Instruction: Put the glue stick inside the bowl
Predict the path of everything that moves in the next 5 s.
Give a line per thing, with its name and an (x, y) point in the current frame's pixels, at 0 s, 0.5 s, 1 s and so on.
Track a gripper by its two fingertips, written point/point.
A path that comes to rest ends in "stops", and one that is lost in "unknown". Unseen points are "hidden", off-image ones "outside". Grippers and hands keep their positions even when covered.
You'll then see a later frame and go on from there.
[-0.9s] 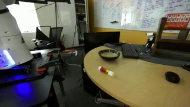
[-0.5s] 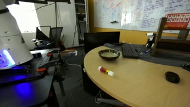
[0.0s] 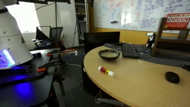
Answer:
red and yellow glue stick with white ends: (106, 71) (106, 71) (106, 71) (106, 71) (106, 71) (106, 71) (107, 71) (107, 67) (105, 55) (102, 44) (104, 45)
gripper: (90, 2)/(92, 6) (92, 35)/(99, 33) (91, 52)/(99, 47) (92, 52)/(99, 47) (97, 62)/(104, 56) (100, 70)/(108, 64) (105, 74)/(110, 70) (105, 72)/(108, 70) (105, 57)/(108, 56) (101, 45)/(103, 44) (103, 44)/(105, 42)

